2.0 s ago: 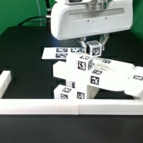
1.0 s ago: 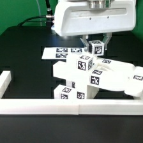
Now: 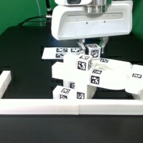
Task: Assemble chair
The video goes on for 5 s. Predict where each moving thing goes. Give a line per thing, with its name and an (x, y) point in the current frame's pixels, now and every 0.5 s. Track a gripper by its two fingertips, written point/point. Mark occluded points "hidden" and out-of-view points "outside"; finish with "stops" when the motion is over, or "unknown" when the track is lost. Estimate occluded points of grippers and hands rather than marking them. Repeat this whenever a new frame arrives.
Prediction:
gripper: (87, 55)/(97, 54) (87, 55)/(97, 54) (87, 54)/(97, 54) (87, 54)/(98, 54) (88, 54)/(98, 55) (90, 53)/(98, 55) (89, 53)/(101, 56) (84, 53)/(107, 56) (83, 54)/(109, 55) (82, 55)/(107, 54) (81, 56)/(103, 53)

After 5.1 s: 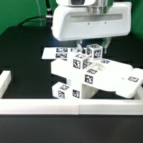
gripper: (83, 56)/(101, 54) (87, 55)/(96, 54) (87, 55)/(97, 55) (87, 55)/(98, 55) (89, 54)/(98, 56) (92, 54)/(99, 56) (87, 53)/(104, 57) (84, 54)/(107, 56) (82, 55)/(107, 55) (82, 56)/(105, 54) (88, 56)/(98, 55)

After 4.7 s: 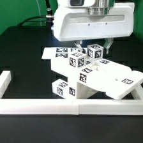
gripper: (82, 56)/(104, 54) (88, 56)/(98, 55) (88, 55)/(99, 55) (89, 55)/(99, 56) (91, 55)/(100, 56) (93, 54)/(100, 57) (90, 53)/(105, 58) (87, 53)/(109, 57) (85, 55)/(110, 56) (84, 56)/(108, 55) (90, 56)/(101, 55)

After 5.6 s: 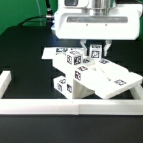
white tagged cube nut: (96, 52) (96, 52) (97, 52) (97, 52) (97, 52) (98, 52) stops
gripper: (90, 55)/(101, 56) (91, 55)/(101, 56) (93, 54)/(101, 56) (95, 54)/(102, 57) (95, 53)/(103, 58) (91, 53)/(106, 59) (88, 54)/(109, 58) (86, 55)/(111, 56) (86, 56)/(111, 55) (92, 56)/(103, 55) (93, 56)/(103, 56)

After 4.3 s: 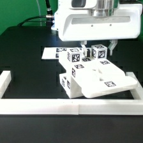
white tagged cube nut: (99, 52) (99, 52) (99, 52) (98, 52) (99, 52) (100, 52) (102, 52) stops
gripper: (86, 56)/(109, 55) (93, 56)/(103, 56) (93, 55)/(103, 56) (94, 55)/(103, 57) (96, 54)/(103, 57) (99, 54)/(104, 57) (97, 53)/(107, 59) (94, 53)/(114, 58) (92, 53)/(116, 56) (91, 54)/(116, 54) (90, 55)/(113, 53)

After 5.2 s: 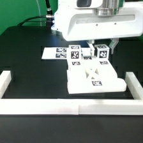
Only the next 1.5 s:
white chair assembly: (92, 71) (87, 70) (83, 69) (82, 68)
gripper: (96, 55)/(108, 54) (97, 55)/(107, 54) (97, 54)/(107, 55) (91, 53)/(114, 56)

